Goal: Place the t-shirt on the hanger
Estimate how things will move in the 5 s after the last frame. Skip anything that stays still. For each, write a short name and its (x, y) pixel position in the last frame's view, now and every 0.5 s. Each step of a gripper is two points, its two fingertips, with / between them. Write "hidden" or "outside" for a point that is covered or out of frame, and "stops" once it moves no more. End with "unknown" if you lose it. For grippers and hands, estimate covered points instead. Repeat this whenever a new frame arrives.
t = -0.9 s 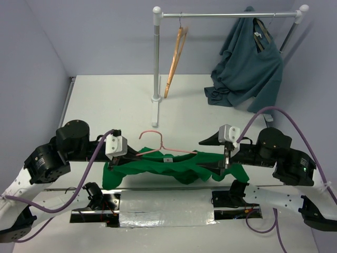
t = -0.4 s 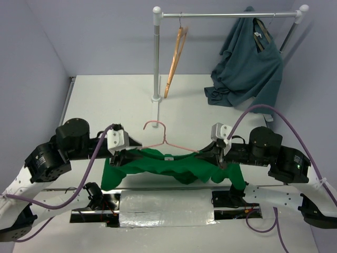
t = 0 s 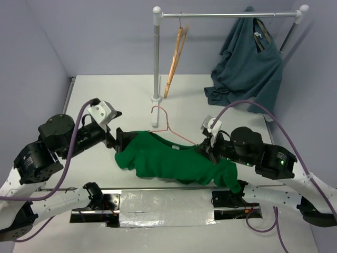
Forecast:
green t-shirt: (176, 161) (181, 156) (192, 134) (202, 103) (212, 87) (213, 85) (212, 87) stops
pink wire hanger: (168, 136) (186, 125) (213, 88) (223, 49) (233, 31) (235, 32) (233, 38) (232, 42) stops
robot's left gripper: (122, 113)/(138, 132) (124, 111)/(144, 122) (130, 121)/(147, 128) (144, 127)/(160, 134) (141, 131)/(156, 139) (142, 131)/(157, 140) (141, 131)/(156, 140) (141, 131)/(156, 139) (138, 130)/(154, 138) (135, 128)/(152, 136) (134, 128)/(150, 137)
robot's right gripper: (193, 148)/(194, 148) (206, 142)/(206, 142) (226, 105)/(227, 104) (229, 70)/(230, 70) (235, 52)/(236, 52) (238, 51)/(238, 51) (232, 57)/(233, 57) (227, 50)/(249, 53) (219, 75)/(240, 78) (194, 119)/(211, 115) (192, 132)/(207, 127)

